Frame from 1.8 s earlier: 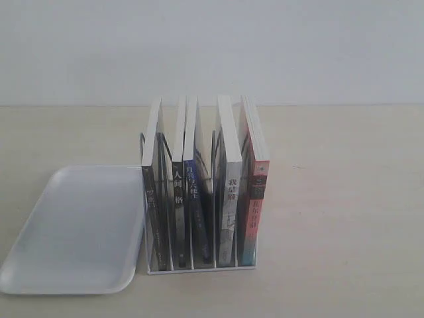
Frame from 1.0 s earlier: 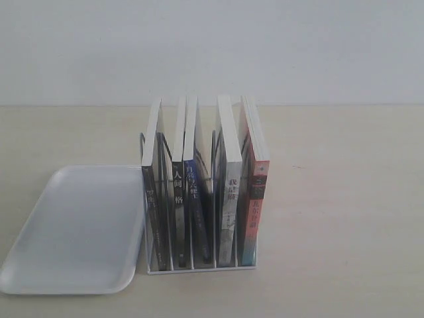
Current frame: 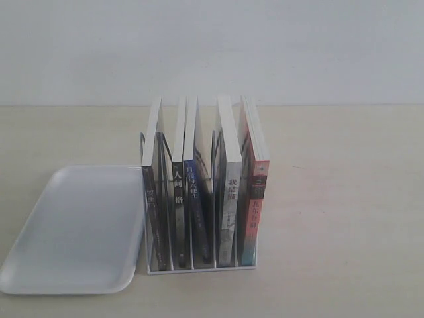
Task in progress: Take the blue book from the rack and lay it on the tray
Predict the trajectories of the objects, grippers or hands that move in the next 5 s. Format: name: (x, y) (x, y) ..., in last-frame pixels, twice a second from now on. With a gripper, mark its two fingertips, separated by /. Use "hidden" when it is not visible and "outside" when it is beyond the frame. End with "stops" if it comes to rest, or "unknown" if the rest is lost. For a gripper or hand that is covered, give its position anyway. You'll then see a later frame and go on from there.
robot's right gripper: outside outside outside outside outside outside (329, 98)/(329, 98) (167, 119)/(168, 119) (129, 125)/(173, 118) (122, 123)/(167, 120) (99, 118)/(147, 118)

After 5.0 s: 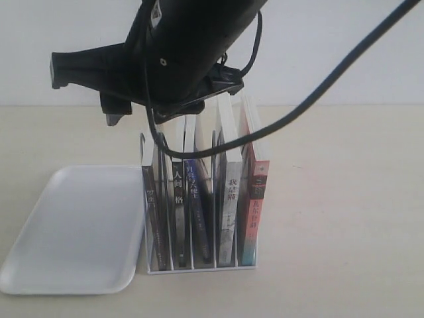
blue book: (197, 179) (197, 179) (201, 178) (200, 178) (198, 178) (199, 178) (204, 178) (211, 178) stops
dark brown book: (156, 182) (156, 182) (158, 181) (157, 172) (157, 156) (160, 148) (164, 175) (164, 189) stops
black book with white lettering: (180, 180) (180, 180) (183, 180) (183, 180) (182, 181) (183, 182) (187, 180) stops
robot's right gripper: (99, 118)/(147, 118) (105, 158)/(151, 155) (117, 174)/(147, 171) (137, 169)/(149, 167) (137, 101)/(149, 100) (143, 107)/(155, 106) (149, 142)/(159, 140) (131, 144)/(173, 137) (155, 80)/(193, 76) (187, 103)/(220, 94) (203, 103)/(236, 98)

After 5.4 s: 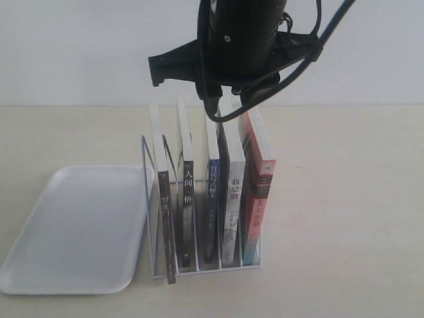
black book with white lettering: (187, 180) (187, 180) (187, 180) (187, 180) (188, 180) (189, 179) (184, 152) (178, 130) (181, 143) (185, 162) (187, 177)
robot's right gripper: (202, 109)/(235, 103) (203, 109)/(233, 104) (201, 110)/(233, 105) (181, 125)/(215, 121) (156, 137)/(189, 135) (160, 153)/(191, 150) (166, 134)/(176, 133) (156, 94)/(165, 93) (170, 112)/(180, 112) (171, 114)/(181, 114) (165, 144)/(188, 141)

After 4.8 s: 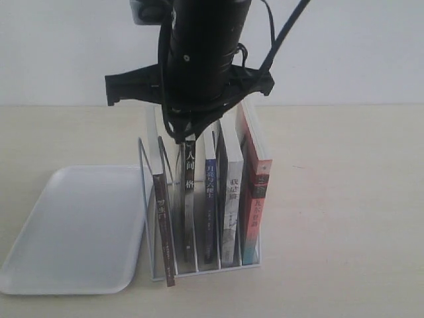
blue book: (209, 178) (211, 178) (212, 178) (212, 178) (212, 178) (212, 178) (210, 178) (209, 176) (215, 141) (222, 98) (170, 102)
black book with white lettering: (187, 174) (187, 182) (187, 184) (187, 184) (187, 184) (186, 184) (183, 184) (186, 184) (187, 183) (187, 182) (183, 183)
robot's right gripper: (170, 135)/(180, 134) (155, 143)/(195, 138) (168, 97)/(211, 92) (182, 108)/(205, 105) (179, 122)/(209, 116) (180, 129)/(209, 123) (180, 144)/(208, 137) (189, 142)/(198, 140) (203, 69)/(215, 68) (214, 42)/(225, 40) outside

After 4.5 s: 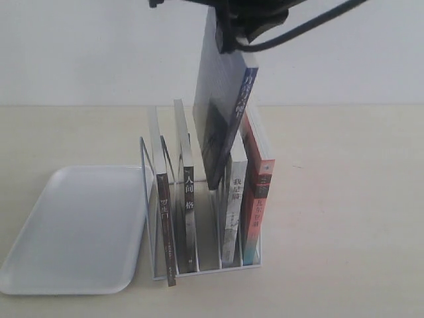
blue book: (222, 98) (170, 102) (118, 106) (86, 122) (83, 156) (83, 178) (84, 215) (85, 233) stops
black book with white lettering: (187, 182) (183, 183) (179, 184) stops
robot's right gripper: (214, 42)/(225, 40) outside (15, 38)/(26, 29) (27, 122)/(31, 111) (45, 175)/(47, 165) (39, 216)/(40, 206) (42, 246)/(46, 227) (54, 275)/(66, 234) (81, 96)/(81, 96) outside outside

